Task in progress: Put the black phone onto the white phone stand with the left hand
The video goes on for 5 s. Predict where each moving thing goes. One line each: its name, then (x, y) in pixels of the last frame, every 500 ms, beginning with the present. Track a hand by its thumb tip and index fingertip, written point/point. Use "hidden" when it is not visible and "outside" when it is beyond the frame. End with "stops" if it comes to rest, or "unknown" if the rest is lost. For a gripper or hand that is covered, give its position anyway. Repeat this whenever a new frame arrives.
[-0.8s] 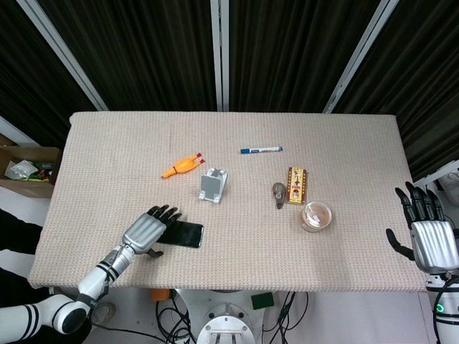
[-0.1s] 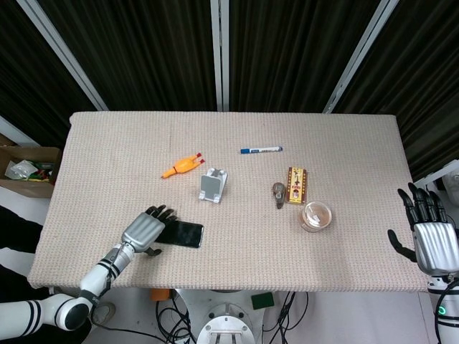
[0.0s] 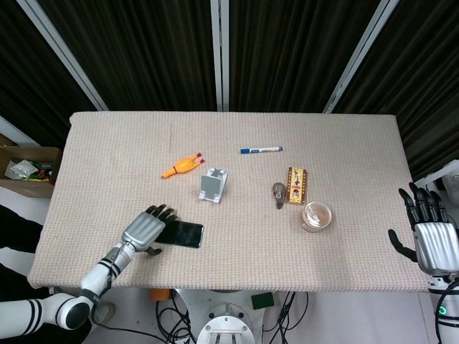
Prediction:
black phone: (179, 234) (179, 234) (180, 232) (182, 232) (183, 229) (186, 209) (192, 191) (203, 185) (209, 184) stops
left robot hand: (161, 251)/(176, 217) (162, 246)/(177, 217) (163, 245)/(175, 217) (162, 240)/(178, 215) (164, 238)/(180, 212) (168, 212)/(184, 192) (175, 186)/(189, 172) (184, 173)/(196, 161) (193, 176)/(209, 163) (195, 173)/(213, 161) (195, 173)/(213, 161)
right robot hand: (391, 230)/(400, 189) (390, 231)/(399, 190) (391, 230)/(400, 190) (391, 229)/(400, 190) (390, 230)/(399, 191) (394, 230)/(404, 190) (398, 231)/(409, 190) (399, 231)/(411, 191) (401, 231)/(413, 192) (402, 232)/(416, 193) (404, 232)/(417, 193)

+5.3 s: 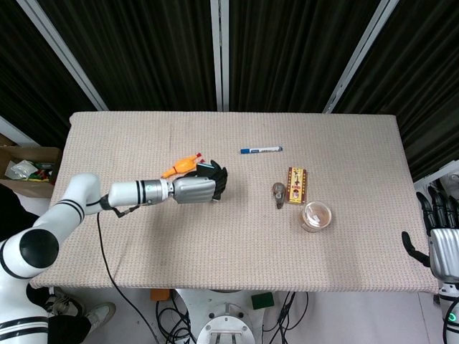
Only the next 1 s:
left robot hand: (194, 173)/(212, 161) (192, 171)/(213, 159) (196, 173)/(231, 171)

